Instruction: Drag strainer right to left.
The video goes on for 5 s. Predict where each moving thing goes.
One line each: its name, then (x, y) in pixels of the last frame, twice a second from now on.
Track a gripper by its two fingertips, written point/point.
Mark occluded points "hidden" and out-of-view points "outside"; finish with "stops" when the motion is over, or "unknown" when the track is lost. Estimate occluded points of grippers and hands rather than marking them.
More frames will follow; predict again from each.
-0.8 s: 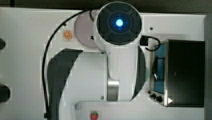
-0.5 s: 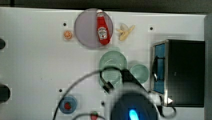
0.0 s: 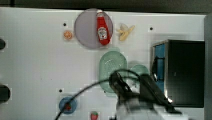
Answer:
green oval strainer: (113, 72) (113, 72) (113, 72) (113, 72) (111, 73) (105, 73) (97, 72) (88, 71) (78, 71) (68, 71) (58, 72)
gripper: (134, 100)/(118, 79) (118, 79)/(108, 63) (112, 82)/(108, 68) (111, 73)/(109, 59) (105, 82)/(103, 69) (101, 78)/(100, 65) (90, 77)/(90, 64) (76, 77)/(76, 63) (68, 78)/(67, 65) (56, 78)/(56, 64) (52, 78)/(52, 64)

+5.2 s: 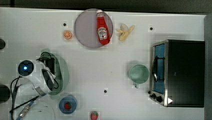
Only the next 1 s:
green oval strainer: (54, 73) (48, 72) (48, 72)
gripper: (50, 78)/(50, 65) (43, 78)/(43, 65) (41, 77)/(41, 64)

